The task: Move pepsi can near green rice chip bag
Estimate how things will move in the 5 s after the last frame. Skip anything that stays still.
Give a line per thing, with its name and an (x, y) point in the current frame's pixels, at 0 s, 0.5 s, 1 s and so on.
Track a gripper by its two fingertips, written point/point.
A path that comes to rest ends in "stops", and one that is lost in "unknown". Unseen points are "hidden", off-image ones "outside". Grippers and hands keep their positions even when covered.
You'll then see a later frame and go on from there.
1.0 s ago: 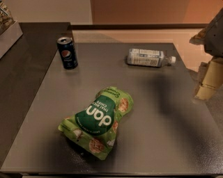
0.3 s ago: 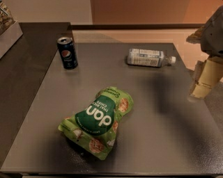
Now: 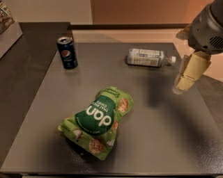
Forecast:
blue pepsi can: (68, 53) (68, 53) (68, 53) (68, 53) (68, 53) (68, 53) (68, 53) (68, 53) (68, 53) (69, 53) (74, 53)
robot gripper: (178, 91)/(177, 36) (152, 76)/(158, 29) (130, 65)/(139, 25) (110, 59)/(120, 24) (92, 58)/(103, 27) (79, 61)/(91, 32) (70, 63)/(82, 34) (63, 63)/(75, 36) (60, 62)/(71, 36) (62, 56)/(68, 45) (67, 56)/(72, 45)

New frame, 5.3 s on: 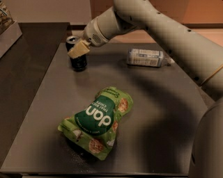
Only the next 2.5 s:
blue pepsi can: (77, 53) (86, 60) (96, 67) (103, 69) (108, 71) (109, 72)
robot gripper: (70, 55)/(75, 45) (81, 62)/(84, 51) (90, 69)/(94, 57) (98, 72)/(101, 60) (102, 75)/(106, 62) (104, 76)/(108, 63)

